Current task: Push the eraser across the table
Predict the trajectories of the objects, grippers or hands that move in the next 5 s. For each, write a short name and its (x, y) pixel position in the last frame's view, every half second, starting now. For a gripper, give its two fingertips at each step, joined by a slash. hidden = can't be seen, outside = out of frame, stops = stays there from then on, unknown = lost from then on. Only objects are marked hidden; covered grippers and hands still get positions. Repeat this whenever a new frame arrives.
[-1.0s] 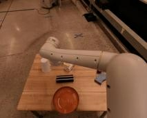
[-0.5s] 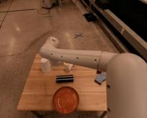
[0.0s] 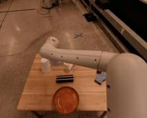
black eraser with white stripes: (65, 79) (65, 79) (65, 79) (65, 79) (65, 79) (65, 79) (65, 79) (66, 79) (69, 79) (74, 79) (80, 80)
robot's right gripper: (67, 67)/(51, 69) (67, 67)/(51, 69) (67, 67)/(51, 69) (60, 71)/(52, 71) (55, 75)/(54, 75) (54, 76)/(53, 76) (52, 79)/(52, 79) (53, 80)/(52, 80) (57, 79)/(56, 79) (62, 79)/(61, 79) (68, 79)/(67, 78)

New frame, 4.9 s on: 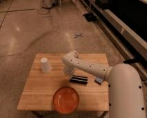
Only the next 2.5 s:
black eraser with white stripes: (79, 80) (84, 81) (88, 82) (92, 84) (96, 86) (99, 87)
robot's right gripper: (67, 79)/(66, 78) (72, 79)/(71, 78) (77, 79)/(76, 79) (81, 80)/(81, 80) (86, 81)/(85, 81) (88, 82)/(86, 81)

